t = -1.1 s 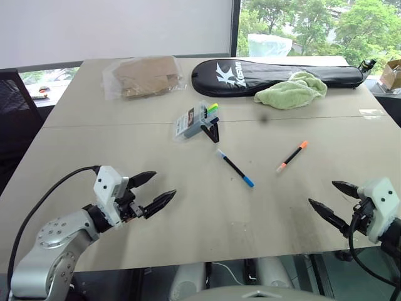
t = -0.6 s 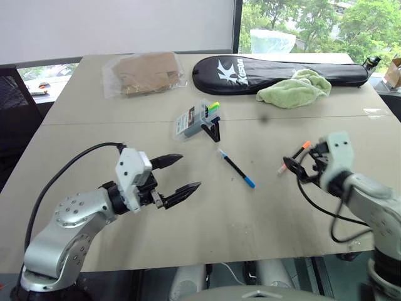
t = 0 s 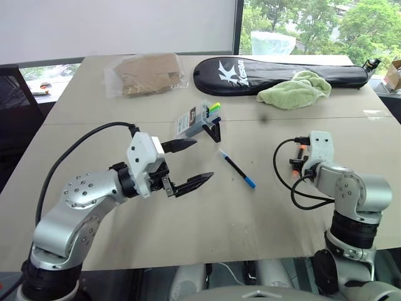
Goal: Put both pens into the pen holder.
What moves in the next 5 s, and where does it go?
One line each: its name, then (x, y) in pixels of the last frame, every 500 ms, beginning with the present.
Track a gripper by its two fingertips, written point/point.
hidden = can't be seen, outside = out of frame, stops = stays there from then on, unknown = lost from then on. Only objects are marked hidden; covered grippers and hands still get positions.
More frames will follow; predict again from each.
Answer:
black pen with orange caps: (299, 159) (271, 152) (242, 137) (226, 113) (225, 86) (222, 94) hidden (202, 117) stops
black pen with blue caps: (236, 168) (236, 168) (236, 168) (236, 168) (236, 168) (236, 168) (236, 168) (236, 168) (230, 164) (223, 161) (212, 148)
left gripper: (197, 141)/(214, 172) (226, 134)/(236, 150) (248, 126)/(251, 128) (233, 103)/(235, 105) (232, 77)/(236, 80) (225, 90)/(229, 94) (217, 106)/(228, 115) (195, 135)/(214, 157) (206, 139)/(219, 153) (217, 144)/(224, 150) (216, 135)/(220, 136)
right gripper: (294, 162)/(308, 161) (270, 157)/(274, 155) (245, 152)/(250, 147) (250, 159)/(265, 146) (256, 156)/(276, 130) (260, 153)/(283, 125) (259, 156)/(281, 130) (241, 180)/(258, 160) (236, 178)/(249, 164) (232, 177)/(239, 168) (232, 174)/(239, 164)

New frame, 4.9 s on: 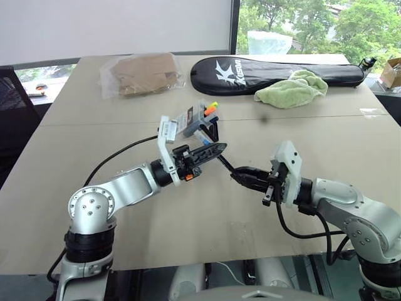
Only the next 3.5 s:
black pen with orange caps: (202, 117) (202, 117) (202, 117) (204, 117) (214, 116) hidden hidden (216, 115)
black pen with blue caps: (219, 157) (194, 113) (212, 78) hidden hidden hidden hidden hidden
clear plastic pen holder with black stand: (197, 122) (197, 122) (197, 122) (199, 122) (208, 121) stops
left gripper: (224, 144)/(227, 145) (199, 101)/(202, 103) (220, 75)/(224, 78) (215, 83)/(219, 86) (222, 88)/(226, 91) (224, 91)/(239, 102) (219, 97)/(231, 108) (226, 71)/(255, 92)
right gripper: (230, 175)/(234, 169) (243, 170)/(260, 147) (257, 160)/(275, 134) (260, 157)/(278, 132) (260, 158)/(280, 132) (261, 158)/(280, 132) (261, 159)/(281, 134) (262, 156)/(283, 132)

